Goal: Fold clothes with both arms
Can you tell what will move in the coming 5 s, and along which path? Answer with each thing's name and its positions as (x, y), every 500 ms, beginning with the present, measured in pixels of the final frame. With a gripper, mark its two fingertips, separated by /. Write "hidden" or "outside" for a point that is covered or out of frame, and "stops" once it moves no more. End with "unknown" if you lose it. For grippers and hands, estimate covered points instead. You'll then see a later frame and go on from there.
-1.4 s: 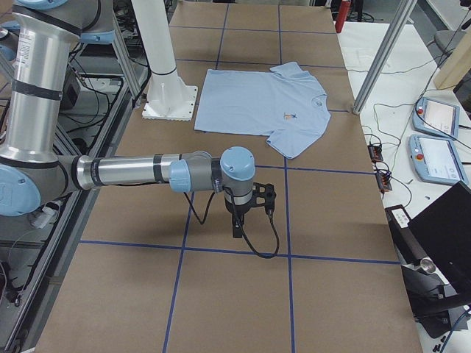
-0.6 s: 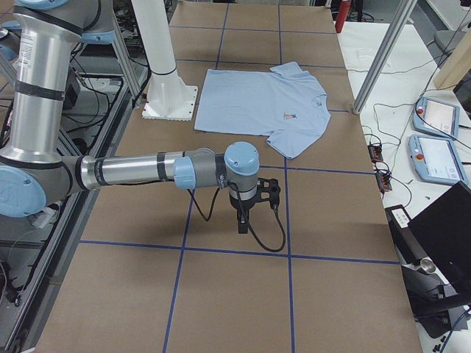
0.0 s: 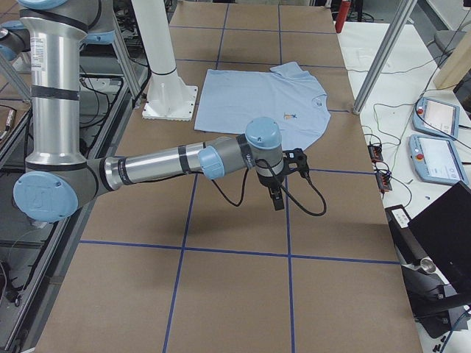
robot's right gripper: (272, 184)/(278, 207) (284, 165)/(292, 187) (294, 153)/(296, 171) (292, 155)/(293, 169) (288, 150)/(290, 162) (291, 151)/(293, 161) (293, 153)/(294, 158) (296, 151)/(296, 151) (300, 128)/(300, 129) (299, 113)/(299, 114) (302, 113)/(302, 113)

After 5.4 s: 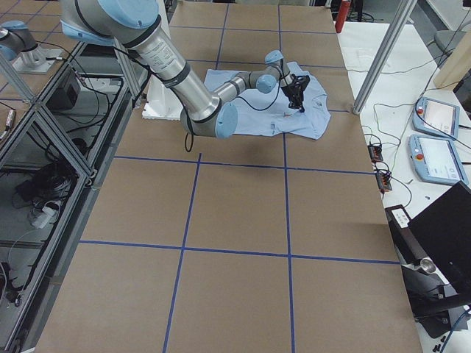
robot's left gripper: outside outside outside outside (297, 9)/(295, 13) (300, 37)/(300, 39) (293, 61)/(294, 63) (292, 64)/(293, 67) (293, 63)/(294, 66) stops
robot's right gripper: (303, 112)/(303, 112) (304, 109)/(304, 109) (305, 103)/(302, 110) (311, 96)/(309, 108) (321, 107)/(327, 122) (327, 133)/(338, 152) (327, 138)/(337, 158) stops

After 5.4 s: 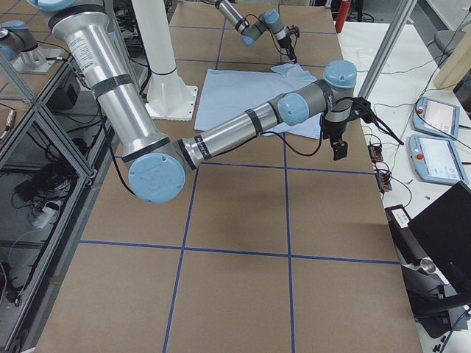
robot's left gripper: (295, 61)/(295, 64) (295, 61)/(295, 64) (294, 62)/(295, 65) (294, 63)/(294, 64) (295, 63)/(295, 63) (296, 63)/(296, 63) (290, 77)/(290, 77) (292, 85)/(292, 85) (288, 76)/(288, 82) (272, 57)/(270, 63) (248, 51)/(246, 55)
robot's right gripper: (326, 140)/(336, 159) (326, 140)/(336, 159) (325, 141)/(336, 160) (325, 141)/(335, 160) (325, 141)/(335, 161) (325, 141)/(335, 161) (325, 141)/(335, 161) (323, 142)/(333, 161) (316, 140)/(325, 159) (282, 129)/(284, 148) (234, 118)/(230, 135)

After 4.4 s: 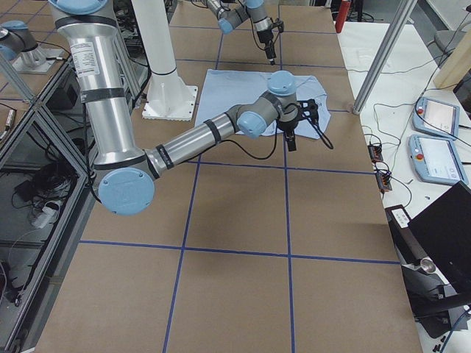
robot's left gripper: (274, 59)/(272, 65) (252, 51)/(250, 55) (221, 59)/(221, 63) (208, 68)/(209, 72) (208, 70)/(208, 74) (209, 71)/(209, 75) stops
robot's right gripper: (286, 130)/(290, 149) (239, 118)/(236, 136) (212, 116)/(206, 131) (207, 116)/(201, 131) (207, 117)/(200, 132) (207, 117)/(201, 133) (207, 116)/(201, 132) (207, 115)/(201, 131) (209, 116)/(202, 131) (207, 117)/(201, 129) (203, 120)/(196, 129)

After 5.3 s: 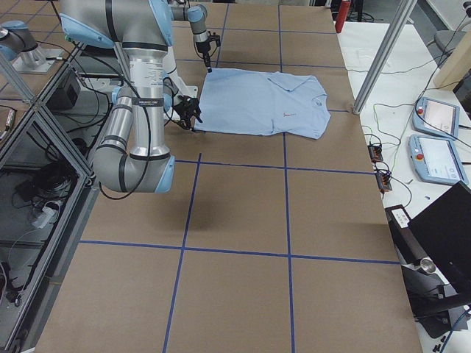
robot's left gripper: (210, 73)/(210, 73) (210, 73)/(210, 73) (210, 73)/(210, 73) (209, 70)/(209, 70) (203, 42)/(203, 42) (211, 30)/(211, 30) (246, 38)/(246, 38) (271, 52)/(271, 53) (283, 67)/(283, 67) (284, 70)/(284, 70) (285, 70)/(285, 70)
robot's right gripper: (201, 123)/(195, 132) (199, 125)/(194, 132) (197, 127)/(195, 130) (200, 121)/(200, 121) (195, 93)/(195, 94) (208, 84)/(207, 84) (239, 83)/(239, 83) (272, 96)/(271, 96) (284, 114)/(284, 114) (289, 120)/(289, 120) (291, 121)/(291, 121)

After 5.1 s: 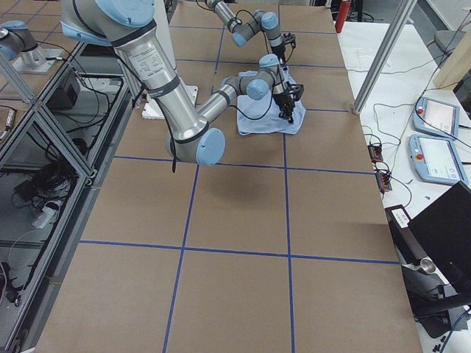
light blue t-shirt: (269, 104) (269, 104) (269, 104) (269, 104) (269, 104) (269, 104) (269, 104) (270, 101) (272, 96) (275, 91) (289, 87)
robot's left gripper: (285, 70)/(285, 71) (283, 62)/(282, 69) (262, 56)/(260, 64) (245, 65)/(244, 72) (240, 72)/(239, 76) (240, 73)/(239, 76) (240, 74)/(239, 77) (240, 76)/(240, 76) (253, 69)/(253, 69) (284, 58)/(284, 58) (317, 55)/(317, 56)
robot's right gripper: (291, 122)/(291, 123) (292, 115)/(289, 123) (291, 109)/(288, 121) stops

